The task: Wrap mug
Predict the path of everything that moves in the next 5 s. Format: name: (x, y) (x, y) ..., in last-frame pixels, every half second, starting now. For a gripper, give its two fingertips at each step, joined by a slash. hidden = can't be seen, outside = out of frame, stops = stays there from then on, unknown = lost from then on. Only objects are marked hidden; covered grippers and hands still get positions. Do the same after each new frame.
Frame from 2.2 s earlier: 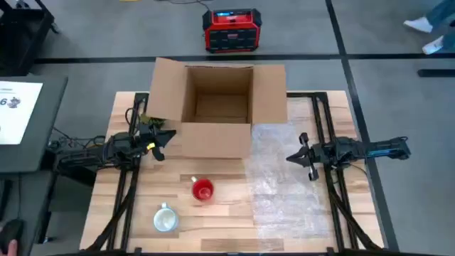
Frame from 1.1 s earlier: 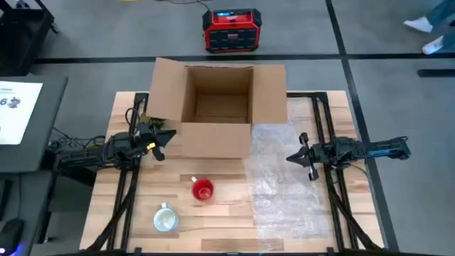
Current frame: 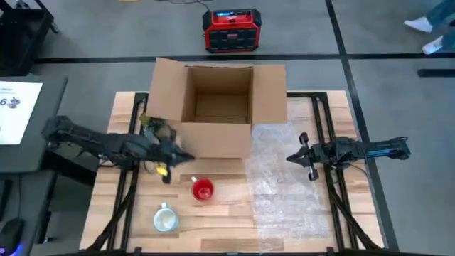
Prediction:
red mug: (203, 189) (203, 189) (205, 192) (207, 194) (193, 197) (176, 201) (158, 193) (152, 189) (151, 187) stops
left gripper: (195, 159)/(195, 156) (192, 192)/(193, 180) (195, 188)/(199, 179) (201, 189)/(205, 184) (192, 194)/(195, 190) (178, 198)/(181, 193) (161, 193)/(165, 189) (156, 191)/(162, 183) (167, 188)/(171, 178) (178, 186)/(180, 172) (203, 200)/(206, 186)

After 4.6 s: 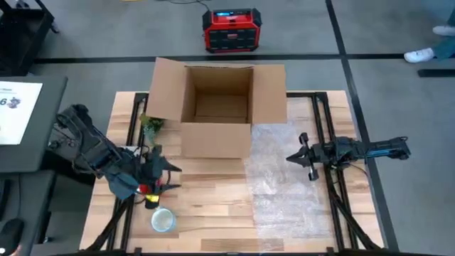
bubble wrap sheet: (287, 181) (287, 181) (287, 181) (287, 181) (283, 182) (260, 189) (241, 192) (230, 188) (223, 185) stops
left gripper: (181, 186)/(182, 171) (209, 203)/(212, 190) (237, 221)/(242, 209) (262, 234)/(267, 226) (266, 234)/(267, 231) (232, 238)/(233, 235) (196, 220)/(196, 217) (176, 189)/(175, 187) (173, 176)/(170, 169) (202, 189)/(200, 180) (225, 197)/(222, 188)
right gripper: (286, 158)/(286, 160) (286, 158)/(286, 160) (286, 158)/(286, 160) (286, 158)/(286, 160) (286, 158)/(286, 160) (286, 158)/(286, 160) (286, 159)/(286, 161) (287, 162)/(287, 164) (288, 167)/(288, 169) (287, 177)/(287, 179) (292, 181)/(293, 185)

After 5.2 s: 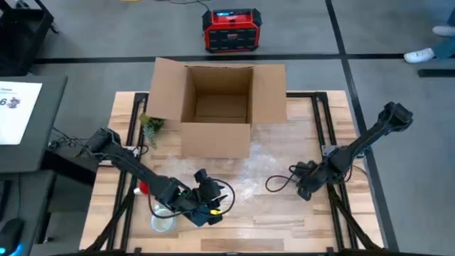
left gripper: (228, 196)/(225, 186) (223, 201)/(220, 191) (223, 203)/(220, 192) (209, 202)/(204, 193) (211, 209)/(208, 200) (220, 210)/(221, 199) (226, 219)/(227, 209) (228, 207)/(229, 198) (222, 212)/(224, 203) (214, 220)/(217, 210) (206, 226)/(209, 217)
right gripper: (296, 181)/(297, 185) (287, 171)/(288, 178) (262, 171)/(263, 174) (284, 182)/(285, 185) (284, 194)/(285, 197) (261, 199)/(262, 202) (259, 199)/(260, 202) (259, 198)/(261, 201) (260, 197)/(261, 200) (262, 196)/(264, 199) (265, 195)/(266, 197)

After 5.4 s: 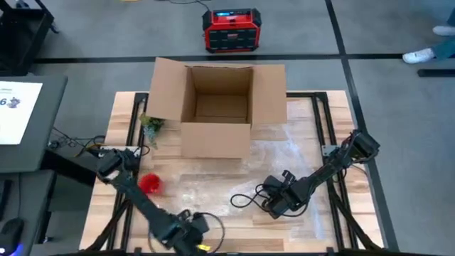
white mug: hidden (163, 220) (163, 220) (164, 219) (166, 215) (168, 211) (186, 192) (199, 190) (207, 188) (212, 181) (222, 186)
bubble wrap sheet: (227, 188) (229, 196) (229, 197) (229, 197) (228, 197) (227, 197) (220, 197) (215, 197) (220, 195) (225, 194) (226, 194)
left gripper: (200, 232)/(203, 222) (181, 240)/(182, 227) (171, 239)/(172, 228) (164, 229)/(161, 222) (167, 224)/(165, 219) (171, 218)/(168, 215) (188, 202)/(186, 198) (200, 201)/(198, 197) (211, 198)/(208, 195) (217, 191)/(214, 188) (226, 196)/(223, 192)
right gripper: (267, 193)/(268, 196) (269, 206)/(270, 209) (262, 206)/(264, 210) (257, 208)/(259, 213) (255, 209)/(256, 213) (252, 210)/(254, 213) (229, 212)/(230, 215) (243, 213)/(245, 216) (265, 205)/(266, 208) (282, 223)/(283, 225) (295, 215)/(296, 218)

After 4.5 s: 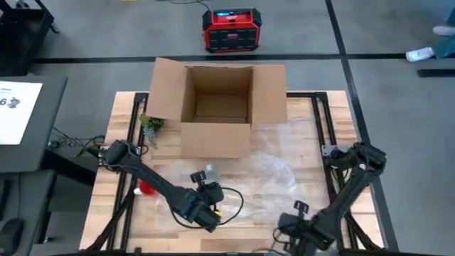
white mug: (212, 181) (222, 186) (220, 188) (219, 188) (219, 189) (218, 189) (216, 190) (214, 190) (212, 192) (211, 193) (209, 194)
bubble wrap sheet: (225, 194) (226, 194) (226, 195) (225, 194) (226, 194) (227, 195) (228, 197) (229, 199) (229, 201) (229, 204) (230, 206)
left gripper: (217, 191)/(214, 188) (226, 196)/(223, 192) (225, 197)/(222, 194) (224, 198)/(221, 194) (224, 198)/(221, 195) (223, 199)/(220, 195) (221, 199)/(218, 196) (219, 200)/(216, 196) (217, 201)/(214, 197) stops
right gripper: (282, 223)/(283, 225) (295, 215)/(296, 218) (295, 219)/(296, 222) (292, 201)/(294, 204) (292, 180)/(294, 184) (289, 182)/(291, 186) (281, 193)/(284, 198) (274, 205)/(277, 210) (273, 208)/(276, 214) stops

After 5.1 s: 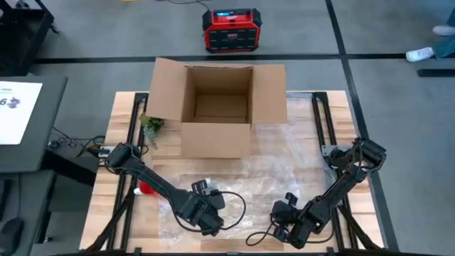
bubble wrap sheet: (230, 207) (230, 207) (230, 206) (231, 203) (231, 201) (229, 199) (226, 198) (218, 198) (203, 201) (198, 206) (198, 206)
left gripper: (215, 203)/(212, 199) (214, 206)/(210, 202) (215, 207)/(210, 201) (215, 214)/(209, 206) (190, 228)/(182, 217) (181, 228)/(173, 217) (178, 225)/(170, 214) (181, 222)/(173, 212) (184, 229)/(180, 219) (179, 242)/(177, 232) (180, 242)/(178, 232)
right gripper: (274, 212)/(277, 217) (275, 210)/(278, 216) (284, 203)/(287, 210) (298, 189)/(299, 199) (297, 186)/(299, 193) (287, 187)/(288, 192) (275, 188)/(276, 191) (253, 191)/(254, 193) (216, 197)/(216, 199) (189, 208)/(190, 211) (178, 210)/(181, 219)

